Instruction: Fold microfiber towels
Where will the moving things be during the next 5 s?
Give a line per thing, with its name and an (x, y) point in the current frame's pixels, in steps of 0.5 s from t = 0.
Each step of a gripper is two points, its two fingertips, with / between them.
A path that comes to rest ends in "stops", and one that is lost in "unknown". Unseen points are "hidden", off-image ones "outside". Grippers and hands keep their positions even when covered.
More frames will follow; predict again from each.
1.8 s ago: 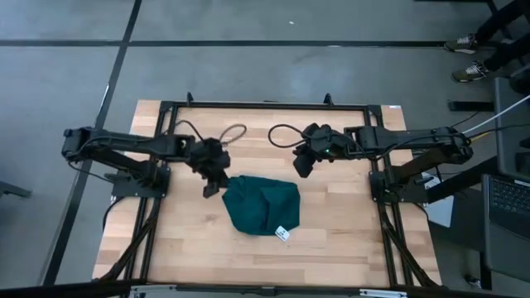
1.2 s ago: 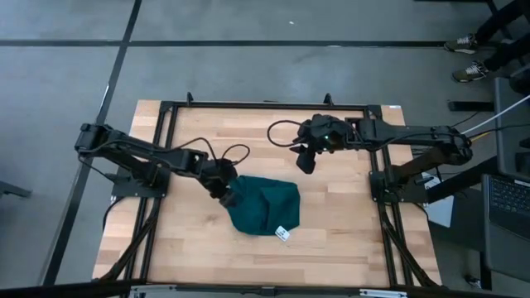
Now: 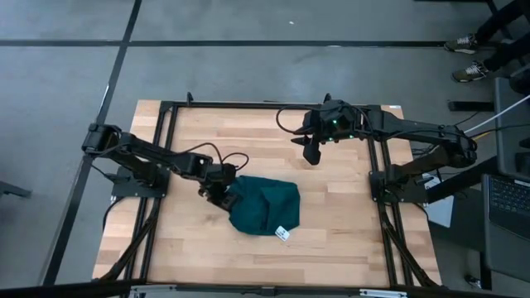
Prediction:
robot's left gripper: (227, 210)/(231, 212) (235, 217)/(239, 219) (233, 212)/(237, 213) (223, 216)/(228, 219) (228, 218)/(232, 220) (232, 220)/(236, 222) (229, 220)/(234, 223) (227, 222)/(231, 224) (223, 225)/(228, 227) (230, 221)/(234, 223) (234, 215)/(238, 217)
robot's right gripper: (292, 141)/(293, 134) (292, 139)/(294, 132) (292, 136)/(294, 129) (292, 136)/(295, 128) (294, 132)/(296, 125) (294, 132)/(296, 125) (295, 132)/(297, 125) (294, 131)/(296, 125) (294, 133)/(296, 126) (293, 130)/(295, 124) (294, 128)/(295, 122)

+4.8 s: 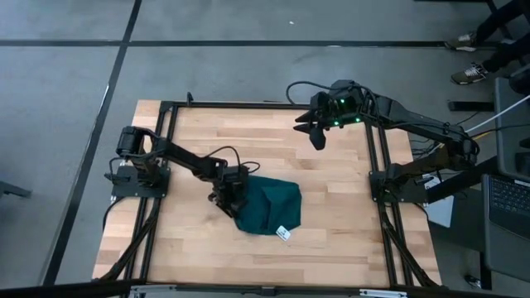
dark green microfiber towel: (264, 204) (264, 204) (264, 204) (264, 205) (264, 205) (264, 205) (265, 204) (262, 197) (251, 182) (249, 180) (247, 178)
robot's left gripper: (233, 217)/(237, 219) (235, 212)/(240, 213) (228, 214)/(232, 216) (231, 216)/(235, 218) (233, 219)/(238, 220) (236, 221)/(237, 221) (253, 197)/(253, 197) (239, 161)/(239, 161) (223, 136)/(223, 136) (228, 135)/(228, 135) (228, 129)/(228, 129)
robot's right gripper: (294, 129)/(295, 122) (295, 126)/(296, 119) (295, 126)/(296, 120) (295, 127)/(296, 120) (295, 128)/(296, 121) (296, 125)/(297, 119) (295, 111)/(296, 106) (300, 96)/(302, 90) (300, 95)/(302, 90) (287, 141)/(289, 136) (271, 171)/(272, 166)

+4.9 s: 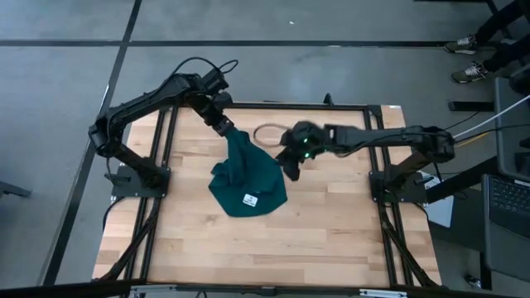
dark green microfiber towel: (248, 178) (247, 178) (247, 178) (246, 176) (245, 172) (245, 172) (245, 172) (245, 172) (246, 172) (251, 170) (269, 154)
robot's left gripper: (229, 131)/(229, 131) (227, 127)/(227, 127) (228, 131)/(228, 131) (226, 125)/(226, 125) (222, 120)/(222, 120) (219, 122)/(219, 122) (221, 120)/(221, 120) (222, 119)/(222, 119) (224, 123)/(224, 123) (228, 127)/(228, 127) (228, 127)/(228, 127)
robot's right gripper: (273, 166)/(275, 160) (261, 182)/(263, 176) (247, 186)/(249, 180) (241, 187)/(245, 181) (243, 183)/(248, 178) (249, 192)/(253, 185) (238, 183)/(242, 177) (235, 181)/(240, 177) (242, 184)/(246, 181) (253, 179)/(253, 179) (269, 163)/(269, 163)

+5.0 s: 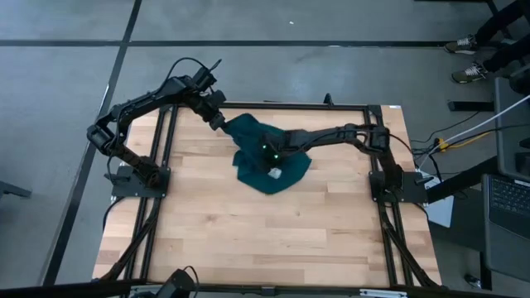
dark green microfiber towel: (269, 154) (270, 153) (270, 153) (268, 148) (269, 145) (269, 144) (267, 137) (265, 130) (267, 122) (271, 113) (249, 125)
robot's left gripper: (228, 127)/(228, 127) (231, 124)/(231, 124) (233, 128)/(233, 128) (229, 128)/(229, 128) (226, 126)/(226, 126) (227, 125)/(227, 125) (228, 102)/(228, 102) (221, 88)/(221, 88) (222, 86)/(222, 86) (210, 87)/(210, 87) (159, 91)/(159, 91)
robot's right gripper: (269, 163)/(269, 163) (260, 161)/(267, 156) (263, 169)/(268, 165) (266, 163)/(266, 163) (269, 150)/(269, 150) (275, 132)/(275, 132) (282, 114)/(282, 114) (294, 107)/(294, 107) (303, 100)/(303, 100) (324, 92)/(324, 92) (352, 77)/(352, 77)

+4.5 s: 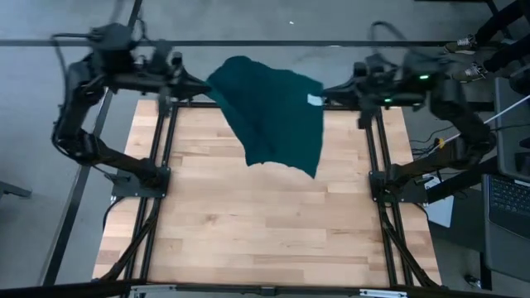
dark green microfiber towel: (271, 113) (249, 125) (228, 136) (219, 161) (243, 189) (283, 217) (268, 242) (255, 248) (254, 235) (254, 228) (255, 220)
robot's left gripper: (210, 87)/(210, 87) (159, 91)/(159, 91) (134, 109)/(134, 109) (129, 121)/(129, 121) (165, 127)/(165, 127) (244, 206)/(244, 206) (205, 279)/(205, 279) (164, 250)/(164, 250) (178, 143)/(178, 143) (207, 180)/(207, 180) (198, 224)/(198, 224)
robot's right gripper: (324, 92)/(324, 92) (352, 77)/(352, 77) (323, 113)/(323, 113) (326, 161)/(326, 161) (336, 181)/(336, 181) (335, 181)/(335, 181) (327, 218)/(327, 218) (328, 198)/(328, 198) (320, 146)/(320, 146) (308, 158)/(308, 158) (309, 193)/(309, 193)

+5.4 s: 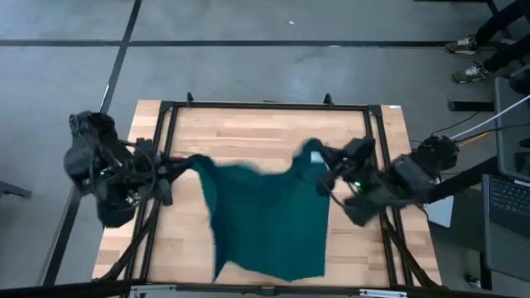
dark green microfiber towel: (266, 218) (256, 190) (241, 183) stops
robot's left gripper: (194, 160)/(194, 160) (191, 154)/(191, 154) (189, 149)/(189, 149) (191, 151)/(194, 155) (194, 164)/(198, 168) (192, 163)/(197, 166) (193, 166)/(198, 168) stops
robot's right gripper: (320, 147)/(320, 147) (322, 157)/(322, 157) (320, 150)/(320, 150) (310, 146)/(316, 141) (285, 162)/(288, 160) (268, 162)/(272, 160) (263, 166)/(266, 165) (263, 166)/(268, 165) (264, 161)/(268, 160) (264, 164)/(269, 163) (263, 159)/(267, 159)

